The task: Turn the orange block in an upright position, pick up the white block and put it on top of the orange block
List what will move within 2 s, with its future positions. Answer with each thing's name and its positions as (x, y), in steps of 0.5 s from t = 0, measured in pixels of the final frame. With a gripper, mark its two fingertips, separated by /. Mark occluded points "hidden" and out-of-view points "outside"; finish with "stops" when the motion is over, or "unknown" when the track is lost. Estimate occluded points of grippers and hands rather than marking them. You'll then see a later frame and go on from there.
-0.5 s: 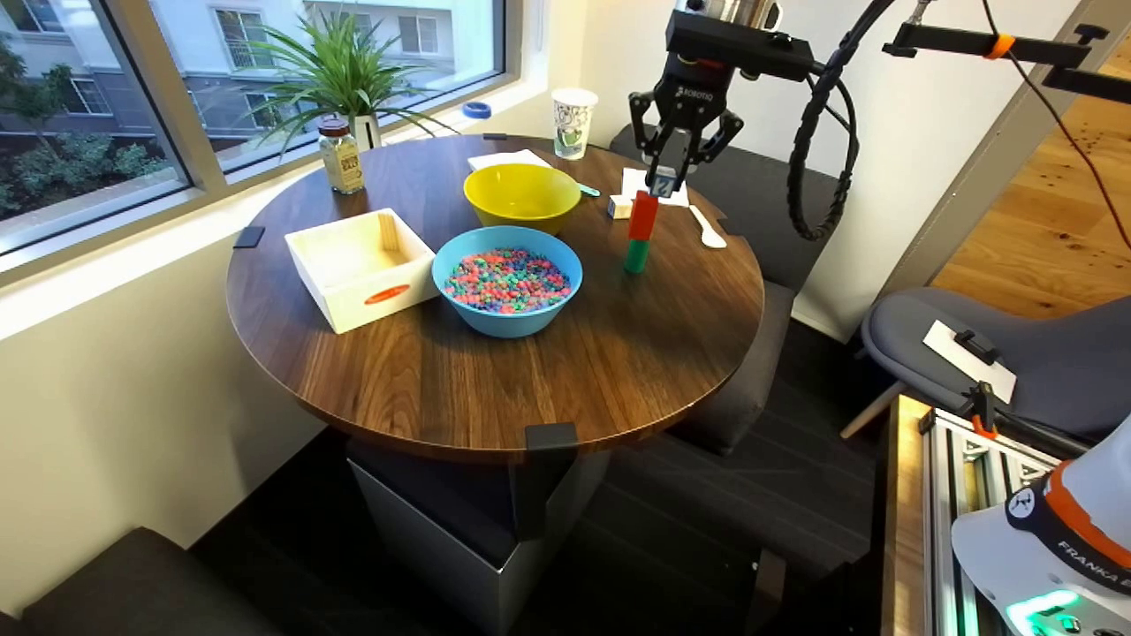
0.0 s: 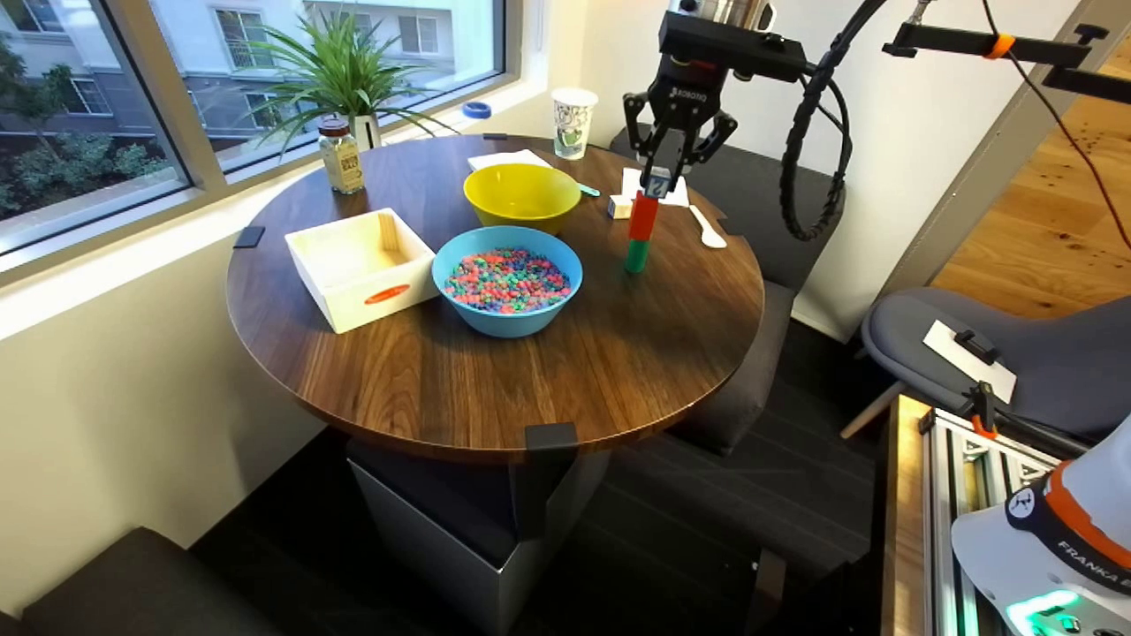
gripper: (669, 190)/(646, 185) (664, 189)/(641, 185) (675, 190)/(631, 182) (684, 165)/(619, 151) (699, 103)/(629, 88)

